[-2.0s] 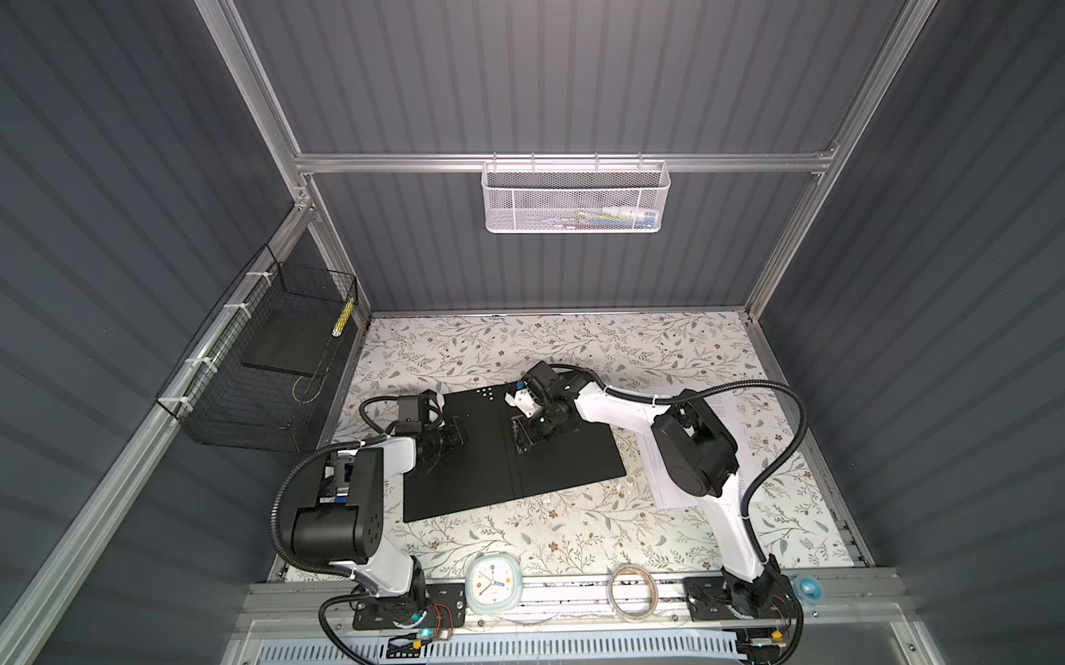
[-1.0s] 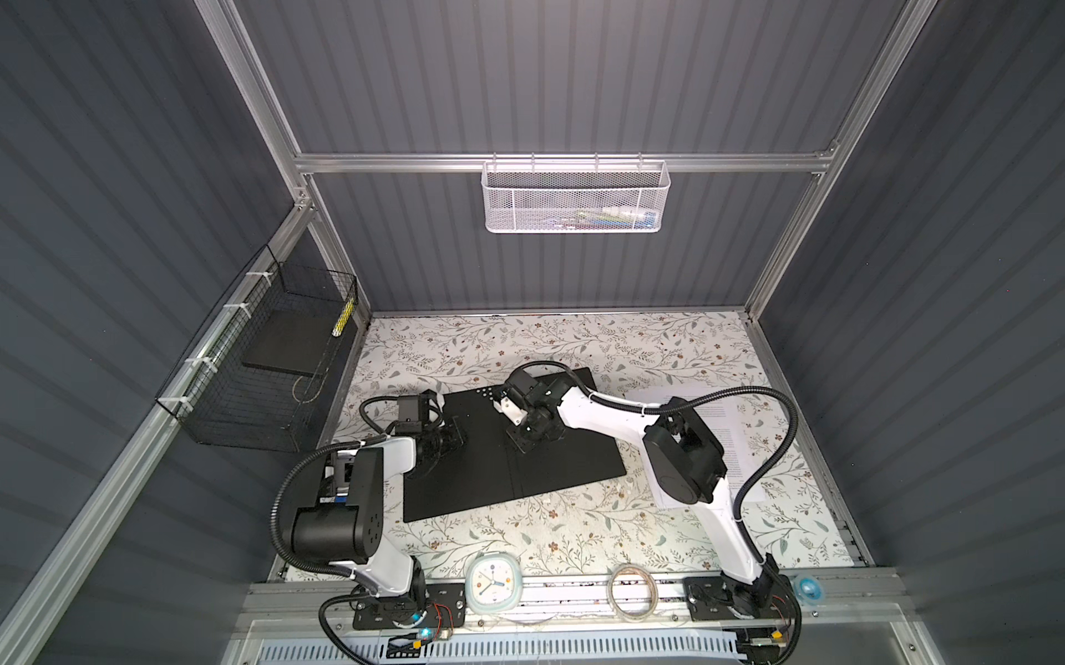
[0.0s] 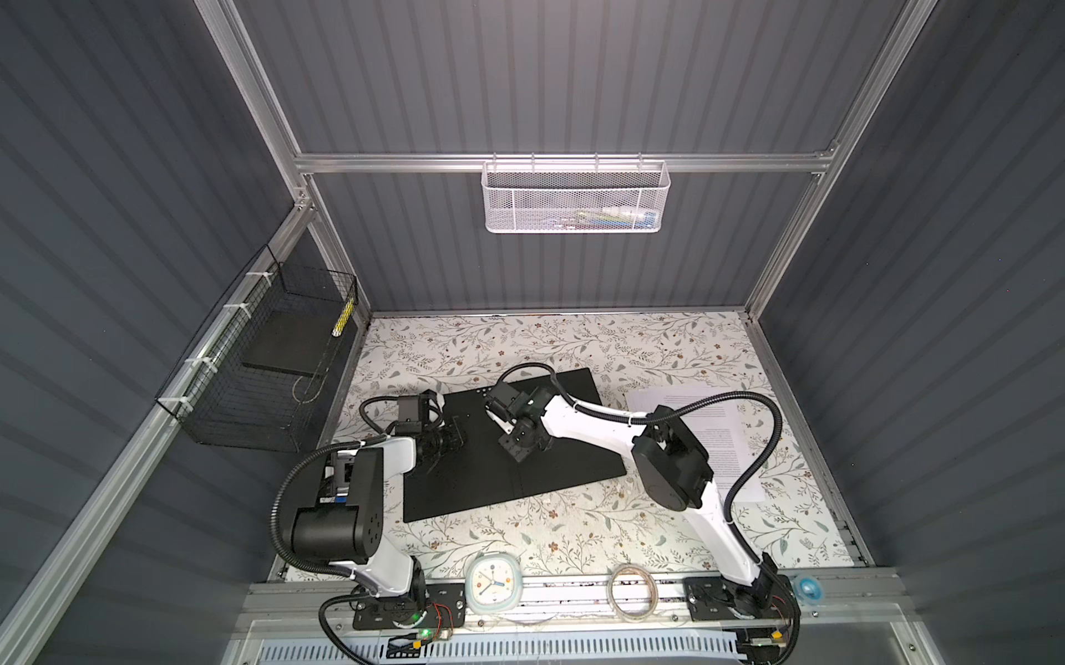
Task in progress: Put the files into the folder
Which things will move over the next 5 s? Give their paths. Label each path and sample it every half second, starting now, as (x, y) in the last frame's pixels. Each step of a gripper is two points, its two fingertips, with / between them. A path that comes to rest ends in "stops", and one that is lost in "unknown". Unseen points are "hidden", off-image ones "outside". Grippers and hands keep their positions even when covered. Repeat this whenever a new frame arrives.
robot's right gripper: (520, 448)/(520, 448) (518, 447)/(518, 447) (518, 445)/(518, 445) (521, 446)/(525, 445) (513, 443)/(519, 441) (516, 450)/(519, 449) (517, 448)/(519, 447) (518, 445)/(525, 443) (523, 424)/(535, 420) (505, 422)/(524, 411) (512, 432)/(536, 418)

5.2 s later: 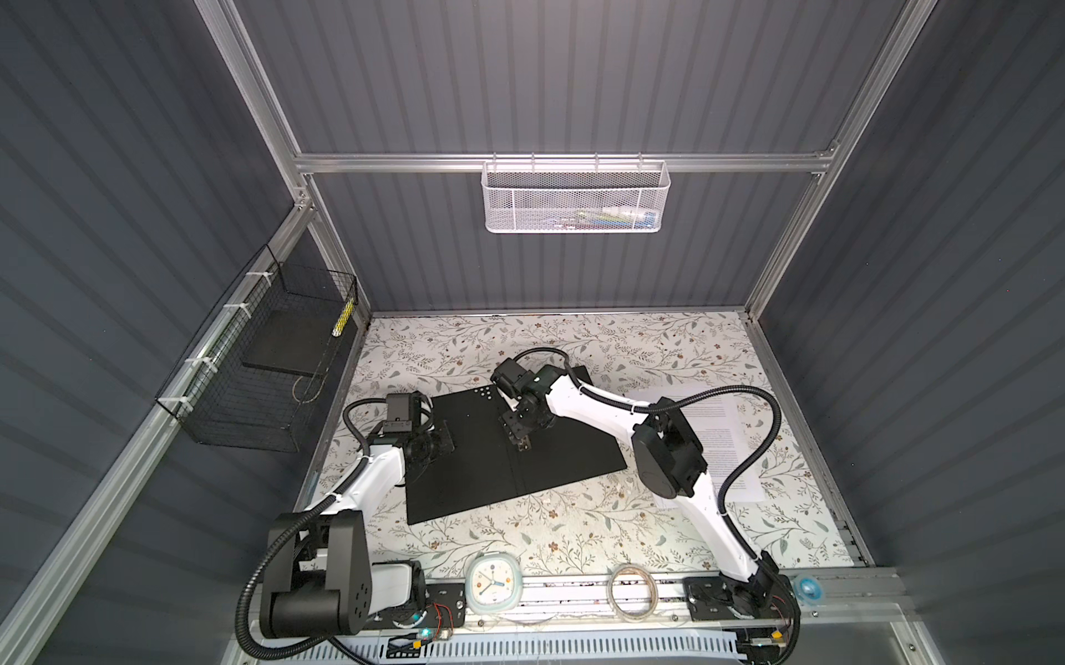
robot's left gripper: (448, 443)/(454, 440) (452, 442)/(456, 440) (461, 441)/(465, 439) (466, 431)/(472, 428) (521, 384)/(544, 382) (581, 401)/(616, 403) (605, 415)/(639, 418) (619, 421)/(652, 426) (628, 423)/(661, 429) (636, 419)/(669, 425) (643, 418)/(675, 424)
robot's right gripper: (510, 435)/(533, 421) (507, 440)/(527, 430) (511, 451)/(527, 444) (510, 457)/(529, 449) (616, 411)/(641, 412) (704, 410)/(733, 425) (723, 401)/(753, 418) (724, 404)/(751, 421) (722, 407)/(747, 425) (716, 402)/(739, 423) (712, 398)/(732, 418)

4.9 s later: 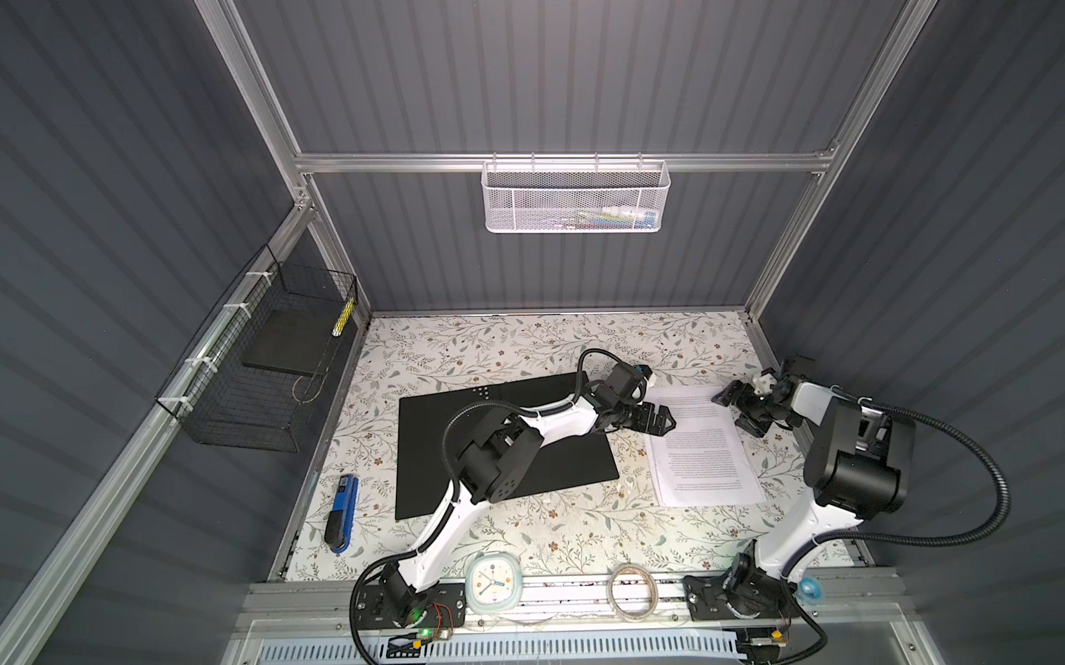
robot's right gripper: (713, 400)/(734, 421) (717, 394)/(740, 415) (718, 404)/(742, 426) (721, 409)/(747, 431) (718, 411)/(742, 434) (715, 419)/(737, 444) (725, 422)/(754, 445) (716, 429)/(745, 451) (713, 427)/(740, 449) (712, 426)/(739, 448) (707, 421)/(732, 442)

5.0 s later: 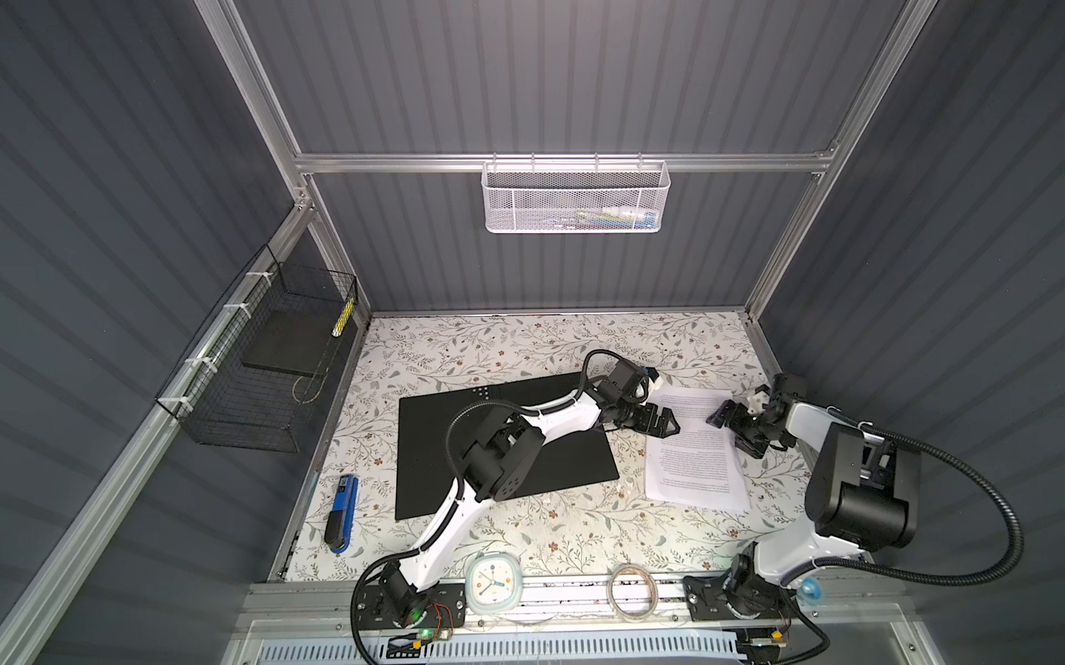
stack of white printed papers: (694, 447) (694, 446) (683, 441) (675, 437) (672, 434) (673, 434) (675, 426) (638, 380) (592, 380) (589, 419) (578, 419)
robot's left gripper: (648, 423)/(678, 430) (647, 421)/(677, 428) (639, 413)/(668, 417) (639, 412)/(667, 416) (638, 411)/(666, 415) (638, 410)/(666, 414) (628, 413)/(658, 417) (520, 375)/(554, 371) (450, 402)/(485, 389) (467, 442)/(499, 430) (498, 439)/(528, 431)
robot's right gripper: (707, 421)/(732, 442) (702, 419)/(725, 440) (694, 414)/(712, 436) (687, 410)/(699, 431) (687, 409)/(697, 426) (693, 421)/(699, 430) (700, 423)/(700, 423) (650, 366)/(650, 366) (600, 358)/(600, 358) (610, 395)/(610, 395) (601, 398)/(601, 398)

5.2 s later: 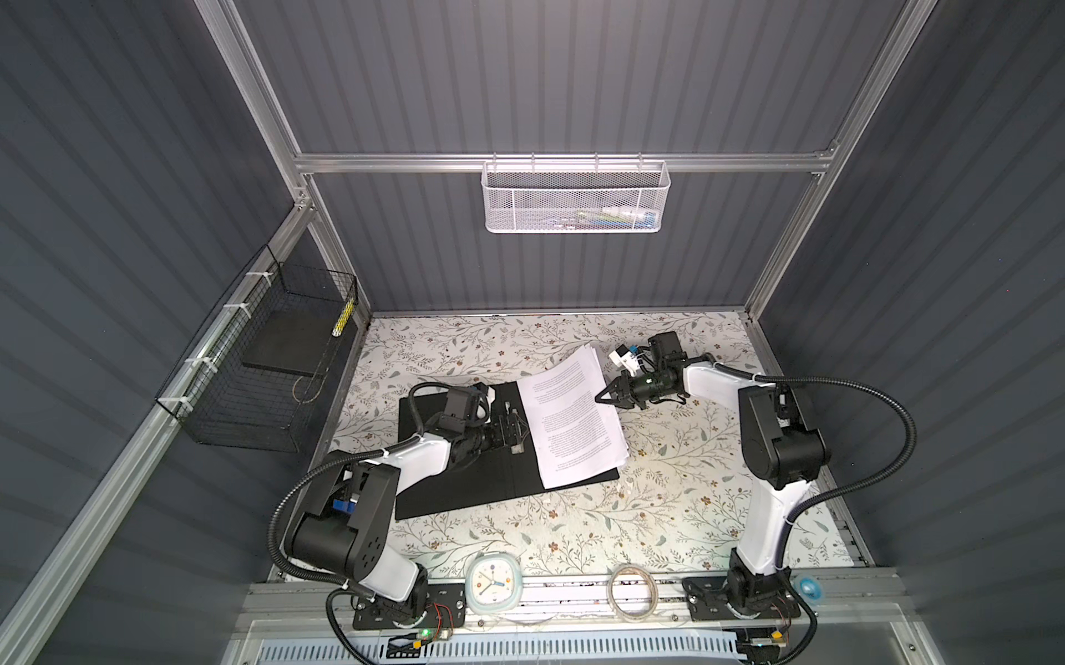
robot's left gripper: (497, 436)/(528, 428) (501, 434)/(531, 425) (503, 432)/(532, 425) (503, 433)/(533, 425) (503, 433)/(533, 425) (499, 431)/(530, 424) (484, 368)/(521, 365) (510, 345)/(517, 345) (524, 354)/(524, 354) (523, 357)/(523, 357) (524, 365)/(524, 365)
robot's right gripper: (596, 400)/(596, 400) (588, 397)/(588, 397) (581, 398)/(581, 398) (579, 400)/(579, 400) (577, 403)/(577, 403) (580, 406)/(592, 411) (601, 397)/(623, 399) (604, 458)/(621, 455) (600, 487)/(600, 487) (595, 499)/(595, 499) (588, 496)/(588, 496)

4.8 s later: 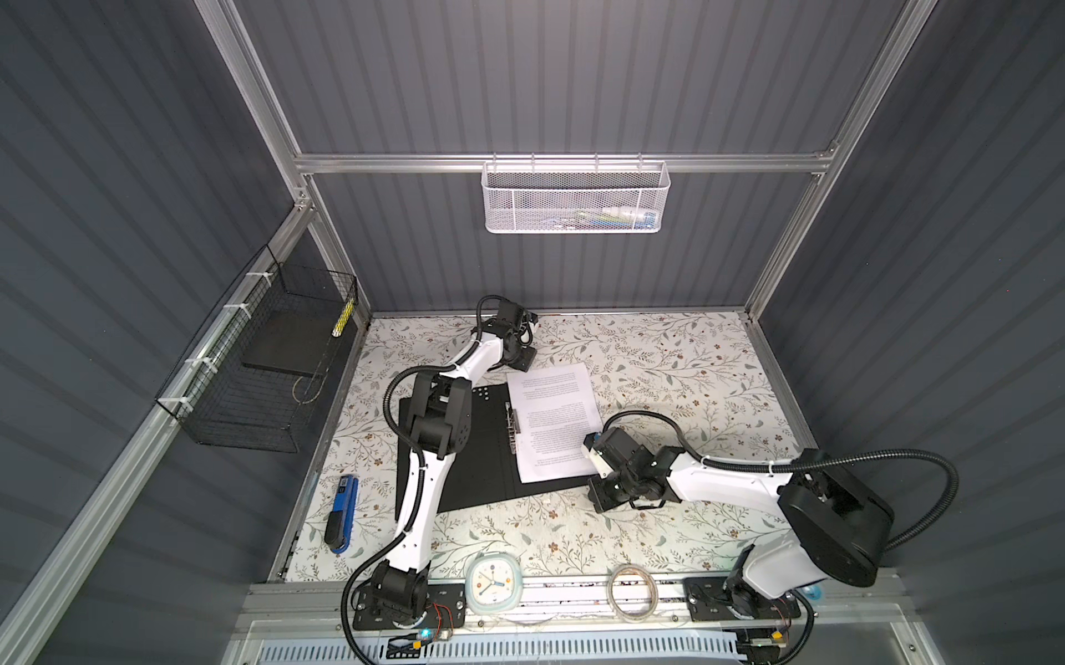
robot's left gripper: (525, 361)/(525, 361) (522, 369)/(522, 369) (520, 374)/(520, 374) (520, 374)/(520, 374) (515, 371)/(523, 375) (478, 355)/(513, 358) (479, 417)/(482, 417) (491, 447)/(491, 447) (503, 446)/(503, 446) stops
robot's right gripper: (590, 497)/(590, 497) (581, 495)/(581, 495) (576, 494)/(576, 494) (567, 491)/(567, 491) (557, 487)/(563, 484) (573, 458)/(594, 452) (620, 442)/(630, 441) (621, 446)/(628, 445) (614, 452)/(621, 451) stops

